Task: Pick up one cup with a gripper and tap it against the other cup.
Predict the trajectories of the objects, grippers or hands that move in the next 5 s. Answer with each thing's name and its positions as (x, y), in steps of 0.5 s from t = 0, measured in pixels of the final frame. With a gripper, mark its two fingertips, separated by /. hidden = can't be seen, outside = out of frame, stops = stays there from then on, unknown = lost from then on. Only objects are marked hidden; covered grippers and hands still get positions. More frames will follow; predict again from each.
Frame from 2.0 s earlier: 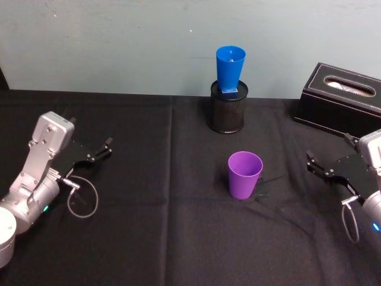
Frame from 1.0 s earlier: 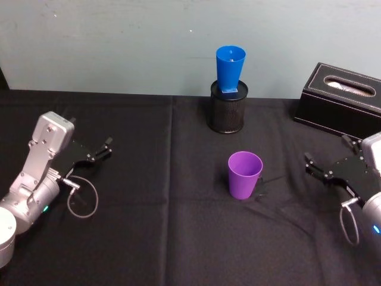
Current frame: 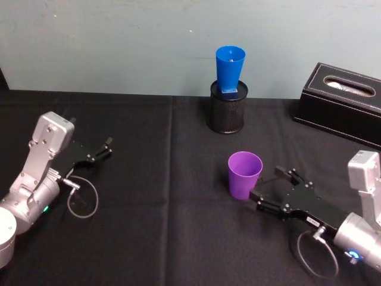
purple plastic cup: (244, 174) (244, 174) (244, 174) (244, 174) (244, 173) (243, 170) (245, 154) (246, 139) (247, 130) stops
robot's right gripper: (252, 194)/(276, 171) (236, 186)/(260, 164) (227, 178)/(252, 156) (227, 176)/(250, 156) (229, 174)/(248, 157) (228, 170)/(247, 153) (231, 148)/(250, 131) (232, 130)/(251, 113) stops

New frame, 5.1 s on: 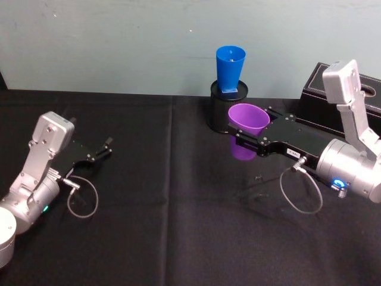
purple plastic cup: (247, 130) (247, 130) (244, 120) (236, 92) (232, 79) (232, 70) (232, 67) (232, 64) (234, 62) (234, 60) (235, 58)
robot's right gripper: (230, 128)/(250, 111) (230, 128)/(250, 111) (228, 124)/(248, 107) (219, 89)/(239, 73) (216, 74)/(236, 61) (217, 65)/(236, 54) (217, 60)/(237, 49) (217, 59)/(237, 47) (219, 57)/(239, 45) (220, 56)/(239, 44) (220, 53)/(241, 42)

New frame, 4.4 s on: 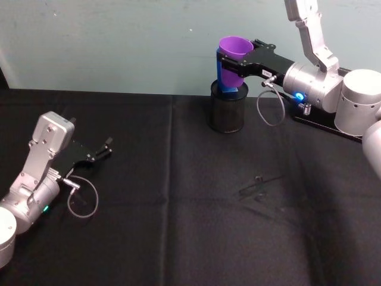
purple plastic cup: (234, 60) (235, 58) (235, 57) (235, 56) (235, 56) (235, 56) (235, 56) (234, 59) (230, 76) (229, 99) (227, 118)
robot's right gripper: (219, 56)/(239, 44) (220, 53)/(240, 42) (220, 52)/(240, 41) (221, 50)/(241, 40) (220, 50)/(240, 40) (220, 51)/(240, 40) (220, 51)/(240, 40) (220, 51)/(240, 40) (215, 70)/(234, 56) (214, 96)/(232, 80) (211, 116)/(228, 98)

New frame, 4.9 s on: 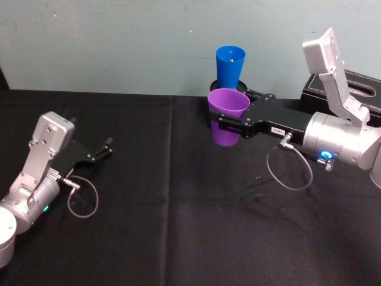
purple plastic cup: (227, 116) (224, 125) (224, 126) (224, 126) (224, 125) (225, 128) (228, 143) (231, 158) (233, 171) stops
robot's right gripper: (211, 113)/(229, 95) (207, 124)/(224, 105) (208, 125)/(225, 106) (208, 124)/(225, 105) (208, 124)/(225, 105) (208, 124)/(225, 105) (210, 135)/(227, 117) (218, 163)/(234, 146) (218, 172)/(233, 154) (217, 174)/(232, 156) (216, 178)/(236, 154)

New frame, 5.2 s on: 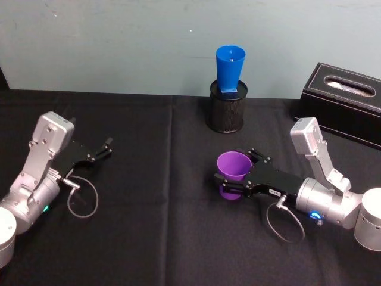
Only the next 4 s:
robot's right gripper: (216, 178)/(236, 153) (228, 139)/(254, 118) (270, 134)/(303, 126) stops

